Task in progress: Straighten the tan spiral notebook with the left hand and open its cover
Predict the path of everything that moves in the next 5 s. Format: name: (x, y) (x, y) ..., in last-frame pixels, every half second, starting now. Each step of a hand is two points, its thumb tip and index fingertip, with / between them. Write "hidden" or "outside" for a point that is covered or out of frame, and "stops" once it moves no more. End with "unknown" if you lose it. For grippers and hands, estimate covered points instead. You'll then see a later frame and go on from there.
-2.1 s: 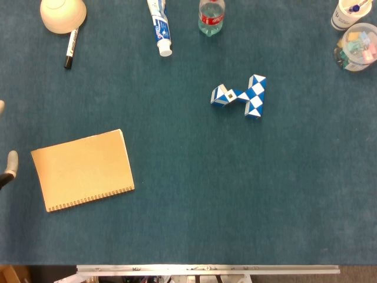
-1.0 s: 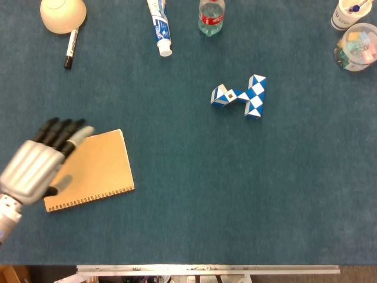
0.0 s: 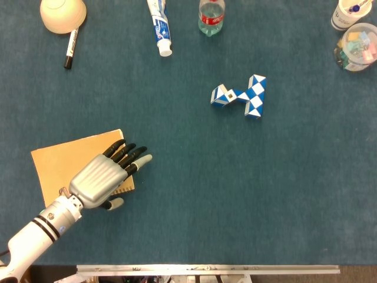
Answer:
tan spiral notebook: (83, 170) (82, 169) (81, 167) (74, 156) (69, 149) (67, 145) (67, 145) (69, 147) (85, 149) (104, 150) (108, 150)
five-fingered robot hand: (122, 200)/(150, 157) (116, 194)/(148, 154) (117, 191)/(147, 150) (116, 169)/(141, 125) (106, 148)/(127, 100) (92, 129)/(108, 77) (44, 153)/(37, 106) (39, 178)/(29, 143) (57, 191)/(47, 161) (69, 189)/(62, 159) (50, 172)/(50, 134)

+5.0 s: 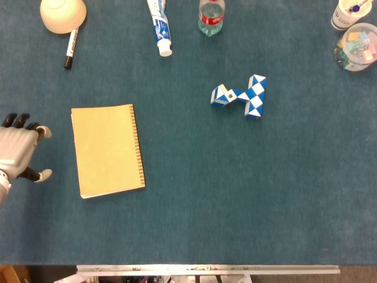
tan spiral notebook: (108, 150) (108, 150) (108, 150) (108, 150) (113, 146) (113, 146) (113, 146) (113, 146) (118, 142) (125, 137) (126, 135)
five-fingered robot hand: (50, 172)/(50, 134) (64, 165)/(88, 130) (71, 180)/(98, 152) (74, 184)/(101, 154) (85, 171)/(118, 138) (76, 170)/(108, 133) (74, 175)/(105, 137) (81, 180)/(112, 143) (95, 177)/(126, 141) (107, 172)/(134, 143) (111, 168)/(130, 150)

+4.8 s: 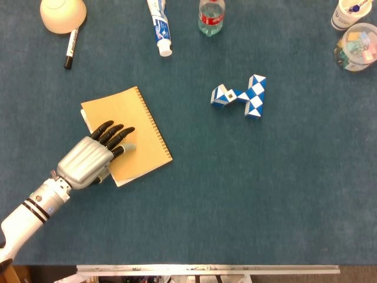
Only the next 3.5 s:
tan spiral notebook: (127, 135) (126, 136) (101, 134) (90, 136) (91, 146) (109, 154) (114, 155) (114, 155)
five-fingered robot hand: (111, 169)/(134, 147) (111, 166)/(124, 154) (78, 151)/(89, 144) (90, 157)/(101, 153) (116, 172)/(130, 171) (136, 185)/(161, 174) (125, 174)/(152, 143) (50, 142)/(56, 98)

